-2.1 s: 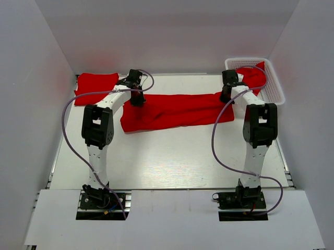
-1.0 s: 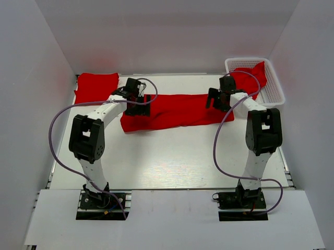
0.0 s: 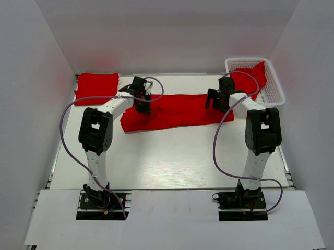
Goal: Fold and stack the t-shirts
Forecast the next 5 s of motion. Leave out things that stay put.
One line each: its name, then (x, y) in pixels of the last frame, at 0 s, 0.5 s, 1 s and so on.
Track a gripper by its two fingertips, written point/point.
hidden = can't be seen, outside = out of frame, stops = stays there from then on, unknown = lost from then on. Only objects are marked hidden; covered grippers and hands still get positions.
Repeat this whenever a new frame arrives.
red t-shirt: (176, 111) (176, 111) (176, 111) (176, 111) (176, 111) (176, 113) (183, 120) (183, 126) (181, 127) stops
robot's left gripper: (150, 114)/(150, 114) (155, 105)/(155, 105) (153, 101)/(153, 101) (147, 96)/(160, 96) (142, 111)/(156, 110) (138, 117)/(152, 115) (157, 91)/(169, 89) (177, 90)/(187, 89) (177, 89)/(187, 88) (166, 79)/(178, 78) (186, 96)/(197, 100)
robot's right gripper: (207, 108)/(221, 111) (207, 110)/(221, 113) (207, 108)/(221, 111) (208, 108)/(222, 111) (207, 109)/(221, 111) (205, 111)/(219, 113) (188, 149)/(201, 149) (162, 178)/(170, 170) (156, 176)/(162, 166) (169, 167)/(182, 159) (183, 175)/(196, 169)

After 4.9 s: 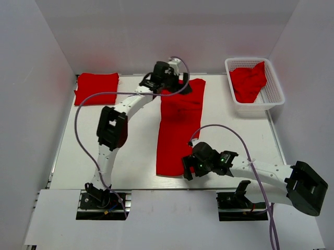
robot's left gripper: (180, 88)/(192, 91) (192, 111)/(202, 116) (191, 109)/(203, 114) (190, 107)/(202, 110) (190, 106)/(202, 108) (178, 82)/(193, 87) (139, 153)/(155, 154) (144, 160)/(160, 163) (147, 164)/(164, 168) (150, 164)/(162, 167) (161, 164)/(163, 165)
robot's right gripper: (184, 176)/(198, 170) (182, 173)/(196, 167) (181, 171)/(194, 164) (178, 175)/(190, 168) (182, 177)/(195, 171) (187, 158)/(203, 154) (198, 164)/(215, 164) (198, 167)/(215, 169) (196, 169)/(213, 170) (196, 169)/(212, 170) (197, 168)/(201, 168)

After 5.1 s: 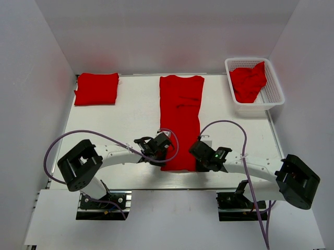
red t-shirt: (181, 123) (180, 125) (180, 119) (180, 113) (180, 110) stops
robot's left gripper: (164, 165)/(164, 165) (161, 166)/(161, 166) (168, 149)/(168, 149) (165, 129)/(165, 129) (162, 120)/(162, 120) (163, 118)/(163, 118) (157, 117)/(168, 115) (151, 107)/(165, 102) (146, 105)/(161, 103) (148, 131)/(163, 132) (149, 136)/(164, 137)
robot's right gripper: (197, 168)/(198, 168) (197, 168)/(197, 168) (196, 150)/(196, 150) (199, 133)/(199, 133) (196, 118)/(196, 118) (196, 117)/(196, 117) (191, 113)/(198, 115) (187, 97)/(200, 101) (193, 109)/(209, 111) (196, 132)/(211, 134) (193, 138)/(208, 139)

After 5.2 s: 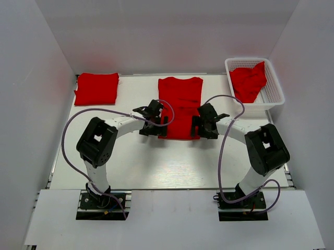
red t-shirt: (180, 108) (180, 108) (182, 114) (178, 127) (178, 125) (177, 119) (177, 117) stops
robot's left gripper: (149, 135)/(164, 136) (157, 135)/(162, 135) (162, 141)/(162, 141) (159, 157)/(159, 157) (160, 138)/(160, 138) (158, 119)/(158, 119) (156, 109)/(156, 109) (156, 105)/(156, 105) (156, 106)/(156, 106) (143, 104)/(158, 101) (148, 110)/(162, 110)
robot's right gripper: (193, 136)/(208, 137) (195, 135)/(199, 135) (197, 141)/(197, 141) (201, 158)/(201, 158) (199, 140)/(199, 140) (199, 119)/(199, 119) (198, 109)/(198, 109) (196, 105)/(196, 105) (193, 105)/(194, 105) (189, 98)/(204, 100) (193, 112)/(208, 113)

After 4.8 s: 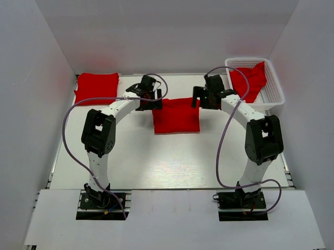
red t-shirt: (176, 116) (176, 116) (177, 116) (168, 109) (144, 96) (128, 88) (120, 84) (114, 82) (107, 83) (105, 87) (103, 88)
robot's left gripper: (144, 110)/(159, 109) (153, 117)/(163, 117) (162, 117)/(162, 117) (153, 99)/(153, 99) (133, 84)/(133, 84) (119, 76)/(119, 76) (114, 72)/(114, 72) (106, 68)/(106, 68) (94, 68)/(94, 68) (87, 79)/(88, 79) (71, 81)/(87, 80)
robot's right gripper: (192, 106)/(207, 107) (195, 114)/(210, 115) (202, 113)/(217, 115) (211, 111)/(228, 114) (218, 112)/(235, 117) (218, 112)/(235, 117) (216, 114)/(233, 119) (216, 114)/(233, 118) (214, 112)/(231, 115) (212, 111)/(229, 114) (210, 112)/(226, 115)

